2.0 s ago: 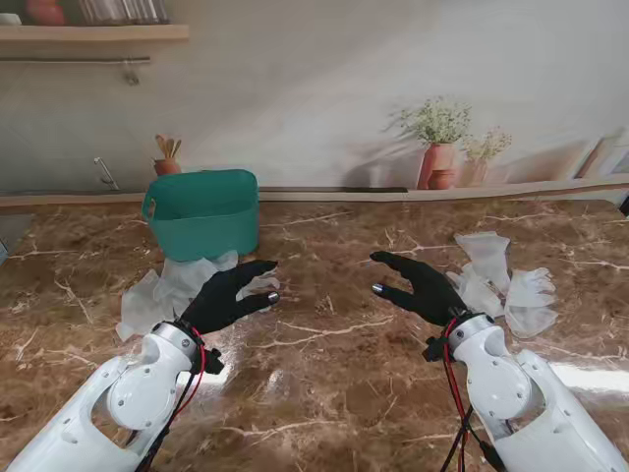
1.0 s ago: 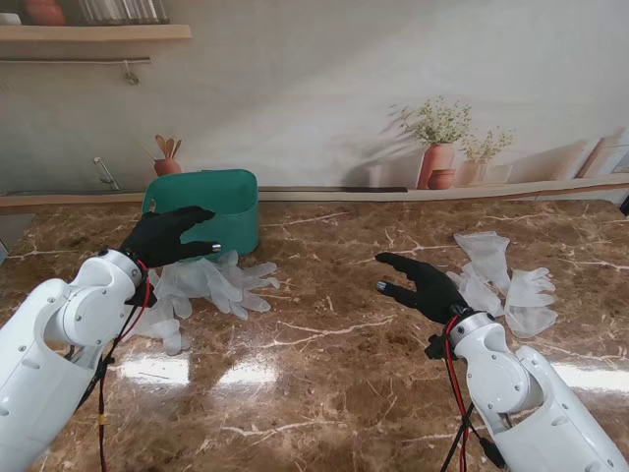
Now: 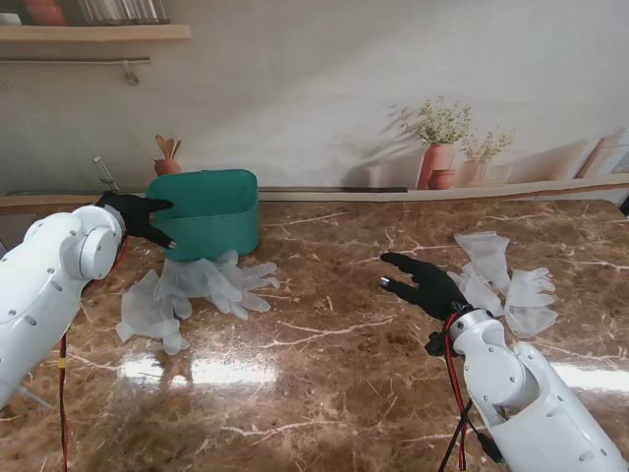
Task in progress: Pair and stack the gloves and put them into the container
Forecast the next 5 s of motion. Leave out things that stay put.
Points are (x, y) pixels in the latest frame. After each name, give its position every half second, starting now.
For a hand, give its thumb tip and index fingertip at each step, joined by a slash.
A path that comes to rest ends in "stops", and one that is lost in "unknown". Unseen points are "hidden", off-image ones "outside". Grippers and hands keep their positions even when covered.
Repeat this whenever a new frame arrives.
green plastic basket: (202, 213) (210, 212) (216, 210) (228, 203) (254, 191) (286, 187) (312, 197) (337, 206) (350, 223) (354, 227) (355, 233)
translucent white glove: (211, 280) (211, 280) (211, 280) (214, 277) (225, 269) (236, 262) stops
translucent white glove: (228, 284) (228, 284) (228, 284) (230, 283) (236, 280) (242, 279) stops
left black robot hand: (174, 245)/(172, 205) (175, 241)/(172, 207) (180, 231)/(174, 201) (191, 218)/(183, 191) (216, 206)/(207, 179) (248, 203)/(239, 176) (274, 211)/(265, 184) (300, 219)/(290, 192) (314, 237)/(307, 210) (322, 251)/(312, 226) (324, 258)/(313, 233)
right black robot hand: (381, 281)/(381, 257) (381, 281)/(382, 257) (381, 280)/(382, 258) (381, 281)/(382, 258) (384, 282)/(384, 258) (391, 282)/(392, 259) (398, 283)/(400, 259) (405, 283)/(407, 260) stops

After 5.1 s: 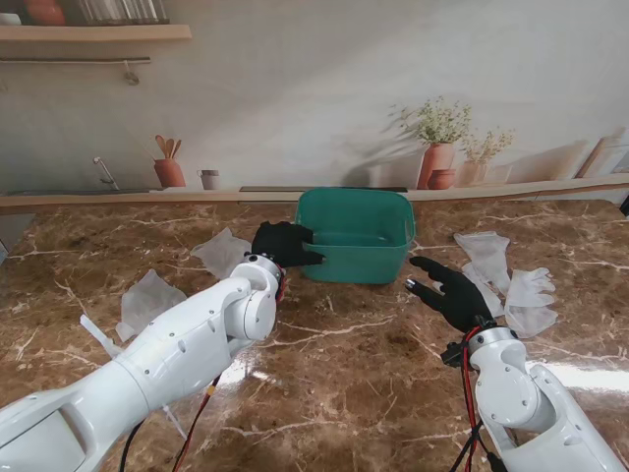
left black robot hand: (324, 259)/(313, 234) (324, 261)/(315, 232) (324, 264)/(318, 229) (322, 259)/(317, 215) (310, 250)/(304, 205) (282, 279)/(282, 245) (273, 285)/(275, 253) stops
right black robot hand: (407, 283)/(411, 260) (406, 284)/(410, 260) (405, 284)/(408, 260) (405, 284)/(408, 261) (404, 286)/(407, 260) (402, 293)/(405, 265) (410, 290)/(416, 264) (442, 299)/(457, 265) (456, 317)/(470, 281) (463, 307)/(466, 284) (459, 285)/(462, 269)

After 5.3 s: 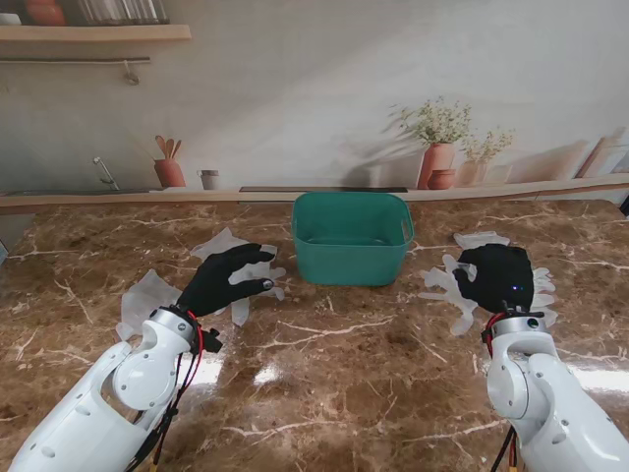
translucent white glove: (460, 289) (409, 296) (357, 303) (332, 316) (314, 327) (310, 330) (316, 320) (315, 329) (322, 334) (324, 343) (320, 362)
left black robot hand: (271, 284)/(274, 257) (280, 294)/(288, 259) (289, 304)/(302, 262) (292, 314)/(308, 275) (298, 315)/(309, 291) (300, 300)/(306, 286) (303, 296)/(307, 285) (306, 302)/(309, 290) (299, 310)/(304, 296) (293, 318)/(298, 304) (289, 336)/(293, 321)
right black robot hand: (456, 272)/(460, 260) (414, 280)/(416, 265) (371, 288)/(371, 270) (341, 301)/(337, 281) (321, 312)/(315, 291) (324, 316)/(315, 288) (337, 324)/(332, 273) (325, 337)/(331, 306) (330, 325)/(335, 305) (331, 328)/(335, 312) (331, 350)/(335, 332)

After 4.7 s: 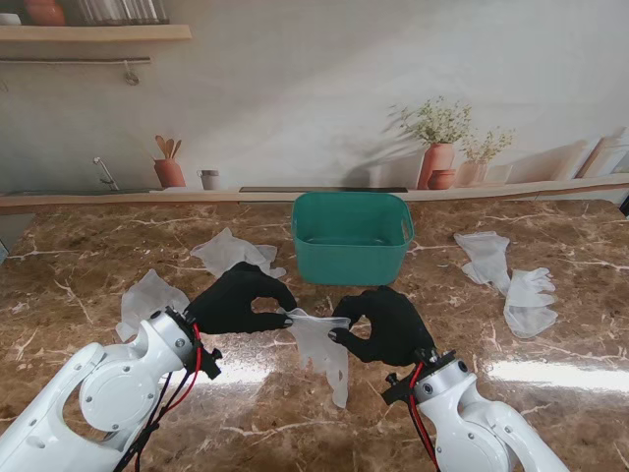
translucent white glove: (322, 347) (315, 377) (309, 396) (317, 388) (333, 369) (336, 364) stops
left black robot hand: (291, 322)/(295, 308) (284, 351)/(289, 336) (280, 368)/(287, 353) (292, 350)/(297, 337) (312, 320)/(314, 308) (316, 314)/(319, 304) (316, 310)/(320, 298) (310, 304)/(314, 284) (302, 295)/(301, 266) (287, 288)/(289, 259) (282, 285)/(284, 258)
right black robot hand: (330, 334)/(334, 317) (329, 363)/(332, 345) (323, 375)/(325, 358) (332, 356)/(334, 340) (352, 325)/(355, 310) (356, 322)/(359, 305) (360, 321)/(362, 303) (368, 313)/(370, 289) (392, 289)/(398, 264) (422, 265)/(432, 242) (461, 251)/(477, 226)

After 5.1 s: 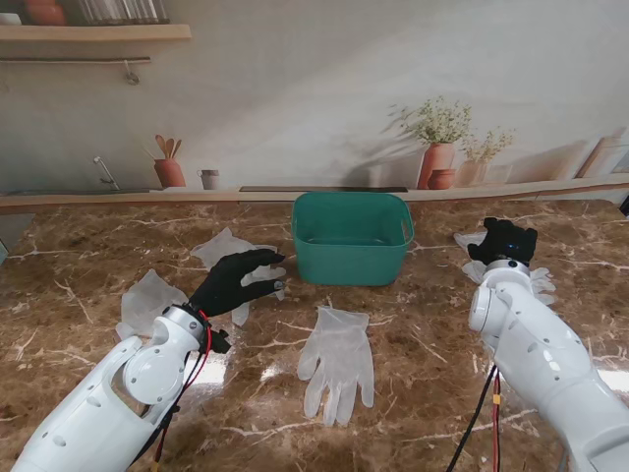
translucent white glove: (486, 259) (486, 259) (486, 260) (466, 268) (451, 272) (442, 269) (401, 276) (361, 292) (340, 307) (335, 313) (336, 318)
left black robot hand: (282, 285)/(284, 258) (282, 285)/(283, 258) (282, 284)/(282, 259) (282, 285)/(283, 260) (283, 284)/(283, 265) (287, 282)/(281, 274) (302, 293)/(298, 298) (300, 303)/(303, 276) (300, 300)/(309, 243) (307, 304)/(321, 248) (310, 316)/(325, 276)
right black robot hand: (470, 249)/(486, 223) (477, 260)/(493, 239) (485, 272)/(499, 256) (469, 281)/(478, 265) (459, 283)/(464, 267) (460, 272)/(462, 258) (425, 273)/(426, 259) (388, 282)/(387, 268) (365, 293)/(363, 277) (359, 292)/(356, 276) (362, 287)/(357, 273)

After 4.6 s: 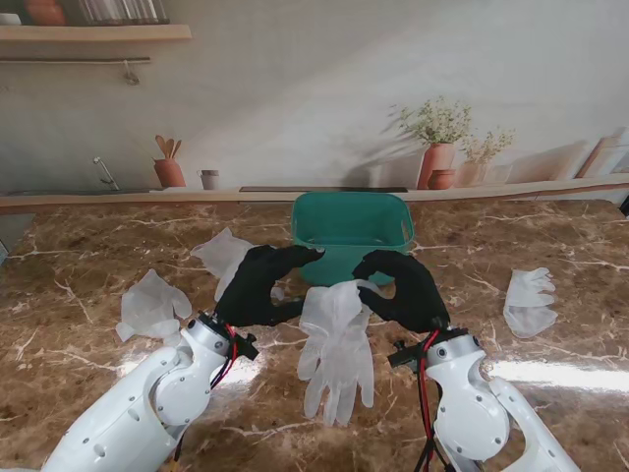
translucent white glove: (334, 315) (337, 319) (329, 322) (322, 321) (316, 327) (322, 341) (325, 358) (319, 386) (318, 395) (323, 382) (329, 367)
left black robot hand: (308, 306)/(323, 252) (311, 320)/(325, 284) (307, 298)/(317, 286) (309, 294)/(314, 283) (310, 299)/(316, 288) (303, 313)/(310, 303) (298, 330)/(305, 319) (290, 355)/(300, 342) (292, 359)/(301, 346) (303, 340)/(310, 329) (314, 322)/(319, 312)
right black robot hand: (359, 291)/(356, 275) (363, 286)/(357, 272) (353, 298)/(346, 287) (343, 335)/(344, 296) (336, 336)/(332, 296) (343, 339)/(341, 312) (348, 347)/(346, 329) (346, 376)/(344, 358) (340, 369)/(343, 349) (344, 345)/(350, 326) (351, 326)/(359, 308)

